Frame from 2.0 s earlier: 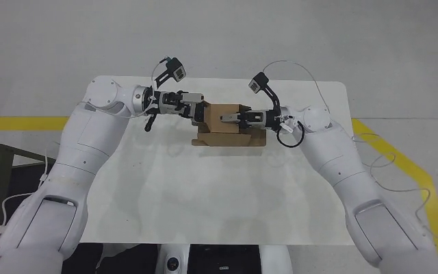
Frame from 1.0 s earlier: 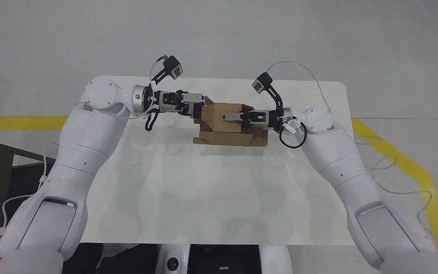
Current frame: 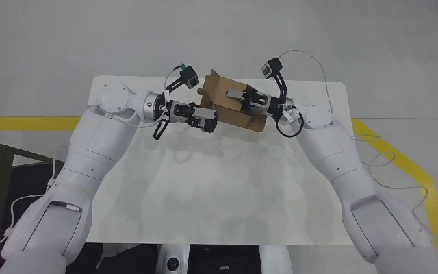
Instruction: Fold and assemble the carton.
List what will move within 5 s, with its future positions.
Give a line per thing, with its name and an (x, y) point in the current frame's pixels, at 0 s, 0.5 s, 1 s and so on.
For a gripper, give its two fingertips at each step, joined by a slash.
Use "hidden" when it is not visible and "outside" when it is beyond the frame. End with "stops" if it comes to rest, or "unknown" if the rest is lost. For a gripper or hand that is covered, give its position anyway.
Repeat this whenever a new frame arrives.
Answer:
brown cardboard carton: (231, 101) (229, 97) (228, 98) (237, 101) (243, 103) (249, 105) (248, 107) (244, 109) (239, 111) (239, 109) (241, 105)
robot's left gripper: (217, 124)/(215, 114) (216, 123)/(216, 113) (216, 123)/(215, 113) (205, 111)/(202, 98) (201, 114)/(207, 100) (205, 119)/(214, 105) (208, 121)/(217, 107) (211, 120)/(220, 107) (211, 121)/(220, 108) (210, 119)/(218, 106) (212, 125)/(221, 114)
robot's right gripper: (226, 92)/(226, 92) (222, 99)/(221, 99) (220, 101)/(220, 101) (234, 93)/(234, 93) (244, 101)/(244, 101) (249, 98)/(249, 99) (249, 98)/(249, 98) (238, 105)/(238, 105) (233, 109)/(233, 109) (242, 95)/(242, 96) (248, 82)/(248, 82)

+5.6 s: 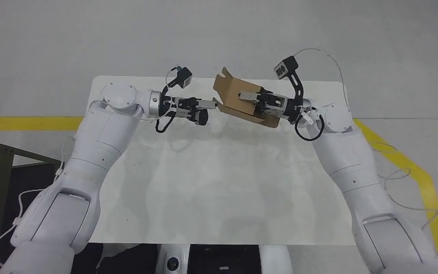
brown cardboard carton: (244, 100) (240, 102) (237, 104) (236, 107) (239, 115) (233, 119) (235, 111) (234, 111) (234, 111) (238, 108) (243, 110)
robot's left gripper: (208, 118)/(216, 104) (210, 122)/(219, 109) (211, 123)/(220, 110) (210, 122)/(219, 110) (200, 109)/(207, 92) (201, 112)/(210, 95) (206, 117)/(215, 103) (208, 117)/(217, 102) (208, 117)/(217, 103) (205, 114)/(213, 97) (205, 109)/(211, 93)
robot's right gripper: (238, 95)/(238, 95) (229, 103)/(229, 103) (229, 103)/(229, 103) (231, 101)/(231, 101) (231, 117)/(231, 117) (230, 113)/(230, 113) (231, 105)/(230, 105) (226, 109)/(226, 109) (226, 109)/(226, 109) (235, 101)/(235, 101) (236, 105)/(236, 105)

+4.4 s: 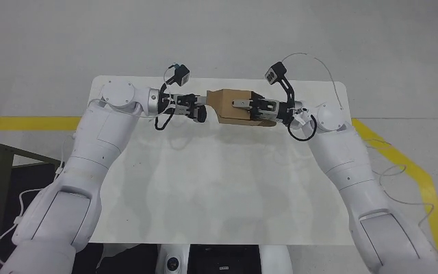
brown cardboard carton: (237, 108) (242, 110) (240, 108) (240, 106) (240, 105) (236, 106) (236, 106) (236, 106) (236, 111) (237, 124) (236, 133)
robot's left gripper: (206, 115)/(215, 100) (204, 108)/(210, 92) (198, 106)/(213, 93) (198, 109)/(211, 95) (202, 112)/(214, 99) (206, 113)/(217, 100) (207, 114)/(218, 101) (210, 115)/(221, 103) (202, 108)/(212, 95) (192, 86)/(199, 82) (186, 85)/(200, 99)
robot's right gripper: (232, 103)/(232, 103) (238, 103)/(238, 103) (232, 104)/(232, 104) (232, 101)/(232, 101) (231, 97)/(231, 97) (225, 99)/(225, 99) (224, 100)/(224, 100) (225, 100)/(225, 100) (231, 99)/(231, 99) (227, 117)/(227, 117) (222, 119)/(226, 129)

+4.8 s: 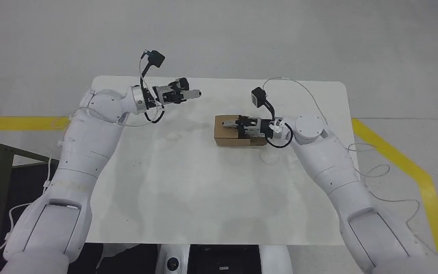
robot's left gripper: (188, 86)/(200, 93) (187, 87)/(202, 110) (194, 87)/(208, 119) (199, 93)/(209, 135) (198, 93)/(209, 134) (213, 111)/(214, 153) (221, 110)/(221, 151) (224, 111)/(226, 151) stops
robot's right gripper: (222, 123)/(223, 126) (227, 115)/(232, 133) (242, 114)/(242, 132) (249, 114)/(246, 131) (245, 118)/(246, 134) (237, 139)/(246, 155) (235, 135)/(243, 152) (236, 131)/(241, 147) (234, 125)/(236, 141) (229, 123)/(230, 141) (231, 122)/(234, 138)

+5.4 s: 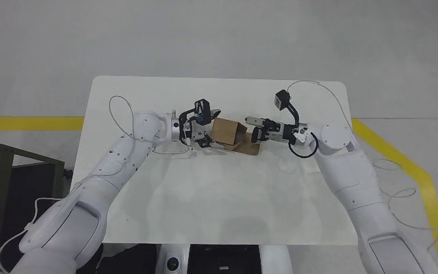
robot's right gripper: (246, 119)/(249, 134) (240, 120)/(244, 129) (234, 127)/(237, 138) (232, 120)/(234, 136) (227, 117)/(229, 135) (227, 119)/(228, 136) (224, 118)/(224, 136) (222, 116)/(221, 135) (226, 115)/(226, 134) (235, 117)/(237, 134) (248, 134)/(256, 146)

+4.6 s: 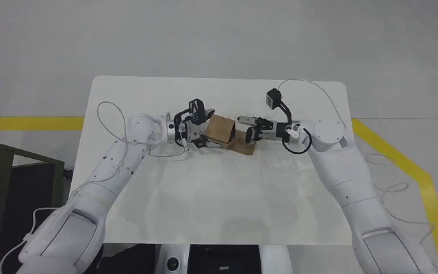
brown cardboard carton: (228, 134) (228, 134) (227, 134) (226, 133) (225, 133) (224, 132) (223, 132) (220, 132) stops
robot's right gripper: (239, 118)/(242, 135) (248, 135)/(255, 148) (248, 133)/(252, 148) (248, 125)/(244, 142) (239, 134)/(241, 145) (242, 122)/(245, 139) (236, 121)/(236, 138) (233, 118)/(230, 135) (231, 120)/(228, 134) (226, 127)/(227, 135) (228, 129)/(230, 136)

